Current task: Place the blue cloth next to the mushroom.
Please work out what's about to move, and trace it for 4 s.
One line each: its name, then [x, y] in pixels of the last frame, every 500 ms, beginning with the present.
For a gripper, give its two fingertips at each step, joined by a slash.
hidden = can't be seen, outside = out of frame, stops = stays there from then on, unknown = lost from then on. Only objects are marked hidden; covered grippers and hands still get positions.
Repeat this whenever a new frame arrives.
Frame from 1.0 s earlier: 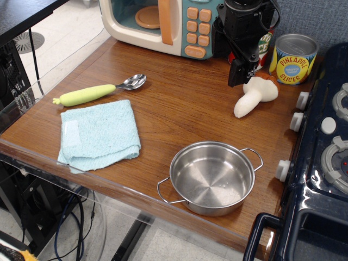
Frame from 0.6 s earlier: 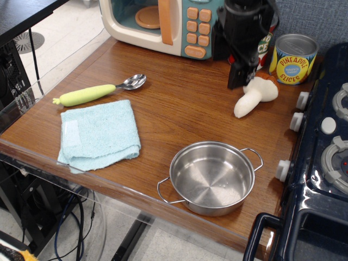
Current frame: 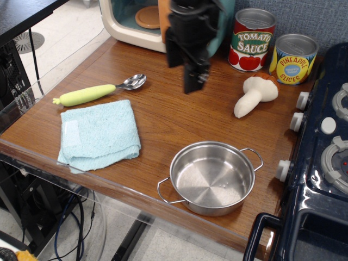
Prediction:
light blue cloth: [99, 135] [99, 135] [99, 135] [100, 135] [119, 128] [155, 112] [188, 93] [198, 93] [202, 95]
black robot gripper: [192, 91]/[175, 66] [137, 107]/[120, 82] [96, 133]/[79, 107] [100, 148]/[86, 124] [120, 143]/[106, 120] [158, 125]/[143, 104] [191, 105]/[175, 87] [201, 94]/[185, 76] [205, 78]/[188, 61]

